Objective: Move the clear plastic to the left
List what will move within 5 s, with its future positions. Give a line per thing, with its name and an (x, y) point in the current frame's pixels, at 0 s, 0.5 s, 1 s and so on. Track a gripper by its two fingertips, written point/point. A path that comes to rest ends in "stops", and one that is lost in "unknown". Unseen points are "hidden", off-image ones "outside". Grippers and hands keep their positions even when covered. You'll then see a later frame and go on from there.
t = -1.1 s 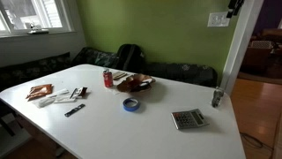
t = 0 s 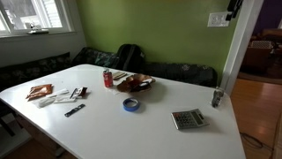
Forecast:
clear plastic packet with black cutlery: (217, 98) (217, 98) (217, 98) (217, 98) (217, 98) (217, 98) (213, 96) (199, 92) (183, 99) (169, 113) (167, 125)
gripper: (233, 18)/(229, 21) (233, 52)/(228, 58) (248, 78)/(236, 86) (245, 80)/(231, 87) (228, 81)/(213, 84) (228, 96)/(212, 97) (217, 101)/(211, 101) (204, 96)/(203, 96) (185, 101)/(184, 101) (175, 121)/(174, 121) (175, 131)/(174, 132)

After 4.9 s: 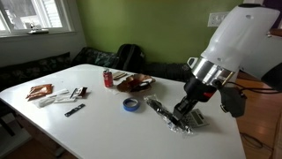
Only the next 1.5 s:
clear plastic packet with black cutlery: (168, 115) (163, 150) (157, 156) (151, 157)
gripper: (175, 123)/(174, 124) outside outside outside

